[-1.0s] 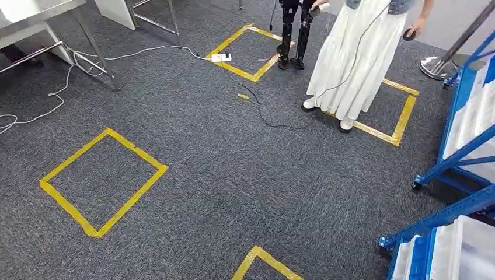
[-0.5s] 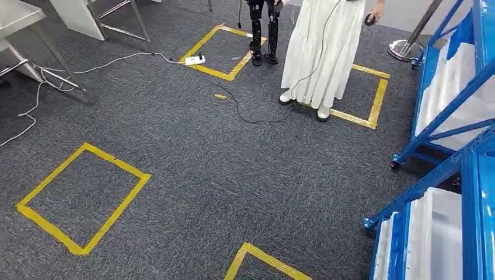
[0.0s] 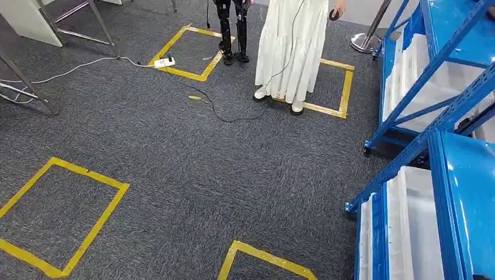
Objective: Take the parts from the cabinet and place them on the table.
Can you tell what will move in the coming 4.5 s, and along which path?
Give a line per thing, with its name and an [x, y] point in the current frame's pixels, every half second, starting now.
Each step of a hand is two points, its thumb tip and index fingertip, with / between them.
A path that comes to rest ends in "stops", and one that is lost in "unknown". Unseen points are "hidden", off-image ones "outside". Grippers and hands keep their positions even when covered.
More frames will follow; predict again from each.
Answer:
left hand: outside outside outside [138, 3]/[132, 9] [112, 4]/[107, 10] [75, 12]/[70, 21] [30, 20]/[24, 30] outside outside outside
right hand: [333, 15]/[339, 17] [294, 10]/[300, 11] [260, 6]/[266, 7] [230, 4]/[236, 5] [203, 2]/[208, 3] [168, 5]/[173, 6] [133, 9]/[139, 9] [98, 17]/[105, 16] [63, 25]/[70, 23] [26, 41]/[34, 38]

